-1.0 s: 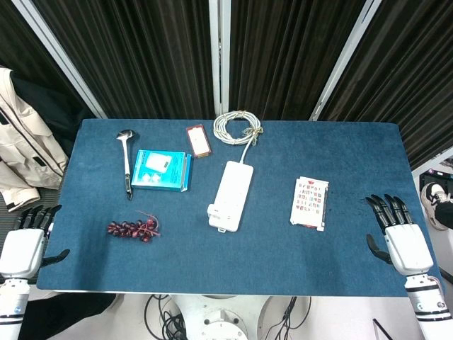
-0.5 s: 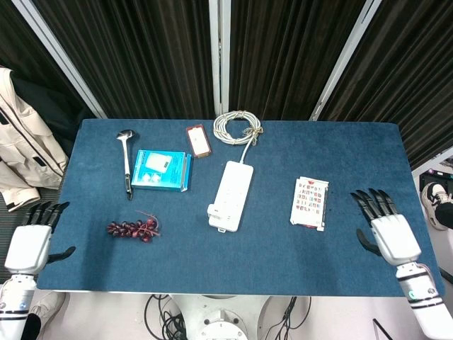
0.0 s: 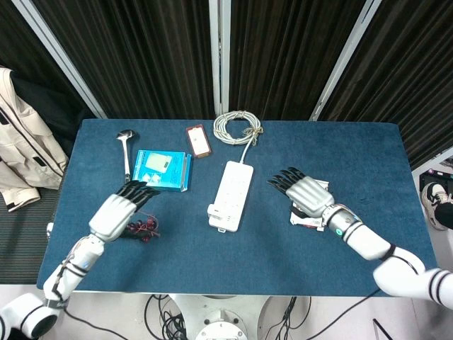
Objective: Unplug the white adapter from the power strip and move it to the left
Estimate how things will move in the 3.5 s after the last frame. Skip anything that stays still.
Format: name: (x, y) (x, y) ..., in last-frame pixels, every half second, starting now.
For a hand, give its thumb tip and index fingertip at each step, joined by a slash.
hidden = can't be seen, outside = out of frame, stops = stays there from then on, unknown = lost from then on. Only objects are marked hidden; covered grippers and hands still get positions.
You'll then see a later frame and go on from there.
white adapter: (216, 211) (216, 211) (216, 211) (216, 211) (215, 211) (212, 208) (197, 202) (165, 202)
left robot hand: (139, 236)/(160, 192) (198, 229)/(221, 197) (214, 227)/(231, 205) (216, 222)/(228, 208) (216, 219)/(226, 208) (212, 218)/(223, 206) (196, 214)/(209, 195) (171, 221)/(186, 185)
right robot hand: (292, 209)/(268, 181) (257, 200)/(234, 178) (256, 199)/(235, 180) (256, 198)/(235, 180) (256, 199)/(235, 181) (255, 200)/(234, 182) (259, 200)/(240, 183) (284, 192)/(263, 167)

